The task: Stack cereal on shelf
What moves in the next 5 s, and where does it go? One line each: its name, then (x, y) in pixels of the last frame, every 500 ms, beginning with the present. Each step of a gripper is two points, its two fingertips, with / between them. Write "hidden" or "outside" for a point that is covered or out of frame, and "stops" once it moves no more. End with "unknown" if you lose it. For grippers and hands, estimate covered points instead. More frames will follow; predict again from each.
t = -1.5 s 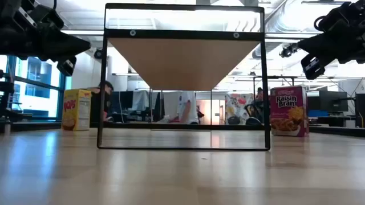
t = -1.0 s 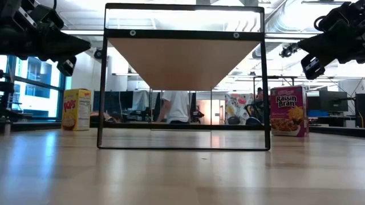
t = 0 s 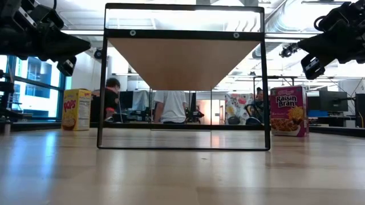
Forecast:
robot's left gripper: (91, 47)/(91, 47) (91, 47)/(91, 47) (91, 47)/(91, 47) (91, 47)/(91, 47) (91, 47)/(91, 47) (91, 47)/(91, 47) (91, 47)/(91, 47) (91, 47)/(91, 47) (98, 25)/(97, 20) (100, 50)/(108, 49) (87, 66)/(100, 67)

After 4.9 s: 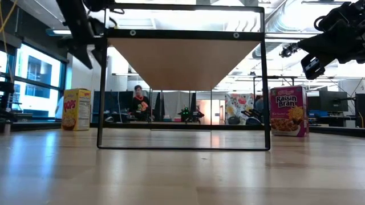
robot's left gripper: (91, 68)/(103, 68) (77, 73)/(93, 70) (77, 69)/(92, 68) (84, 68)/(102, 63) (94, 64)/(110, 57) (87, 72)/(104, 66) (69, 80)/(89, 74) (81, 71)/(97, 74) (84, 78)/(82, 82) (87, 78)/(74, 82) (90, 84)/(74, 89)

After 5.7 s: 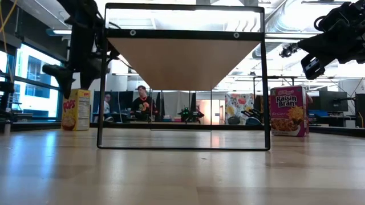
yellow Pops cereal box: (76, 110) (75, 110) (77, 101) (107, 63) (137, 25) hidden hidden hidden hidden hidden hidden
robot's left gripper: (82, 94)/(67, 98) (81, 99)/(68, 103) (80, 91)/(74, 93) (122, 33)/(121, 35) (139, 32)/(140, 32) (154, 44)/(149, 45) (157, 45)/(148, 46) (165, 55)/(156, 56) (171, 54)/(161, 56) (175, 54)/(160, 57) (180, 48)/(164, 52)

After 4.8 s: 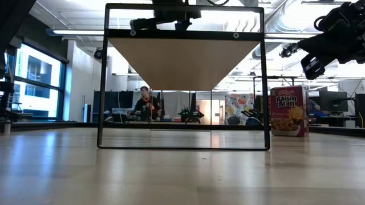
robot's left gripper: (178, 51)/(163, 55) (183, 41)/(168, 47) (185, 31)/(170, 38) (172, 7)/(166, 15) outside outside (127, 9)/(128, 1) (127, 22)/(128, 14) (128, 25)/(128, 15) (128, 19)/(128, 8) (128, 21)/(128, 10)
robot's right gripper: (299, 45)/(299, 45) (299, 45)/(299, 45) (299, 45)/(299, 45) (299, 45)/(299, 45) (299, 45)/(299, 45) (299, 45)/(299, 45) (299, 45)/(299, 45) (282, 35)/(282, 35) (276, 19)/(276, 19) (224, 31)/(224, 31) (193, 58)/(193, 58)

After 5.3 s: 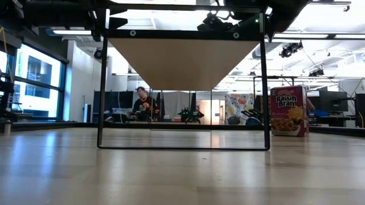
robot's right gripper: (187, 63)/(187, 63) (188, 65)/(188, 65) (185, 68)/(185, 68) (184, 69)/(184, 69) (186, 70)/(186, 70) (181, 68)/(181, 68) (183, 73)/(183, 73) (182, 75)/(182, 75) (177, 71)/(177, 71) (177, 73)/(177, 73) (180, 76)/(180, 76)

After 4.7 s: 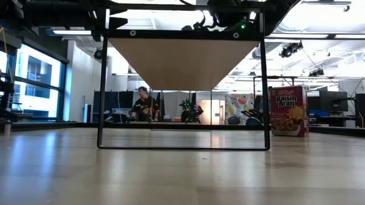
wooden shelf with black frame: (184, 77) (184, 77) (189, 76) (196, 76) stops
robot's left gripper: (128, 21)/(128, 10) (128, 23)/(128, 12) (128, 26)/(128, 15) (128, 23)/(128, 13) (128, 23)/(128, 13) (128, 25)/(128, 15) (116, 33)/(116, 19) (69, 31)/(66, 9) outside outside outside
robot's right gripper: (176, 72)/(176, 72) (188, 74)/(188, 74) (219, 78)/(219, 78) (235, 34)/(235, 34) (234, 39)/(234, 39) (234, 41)/(237, 46) (234, 42)/(238, 50) (234, 42)/(238, 50) (234, 43)/(238, 51) (234, 46)/(238, 54) (234, 46)/(237, 55)

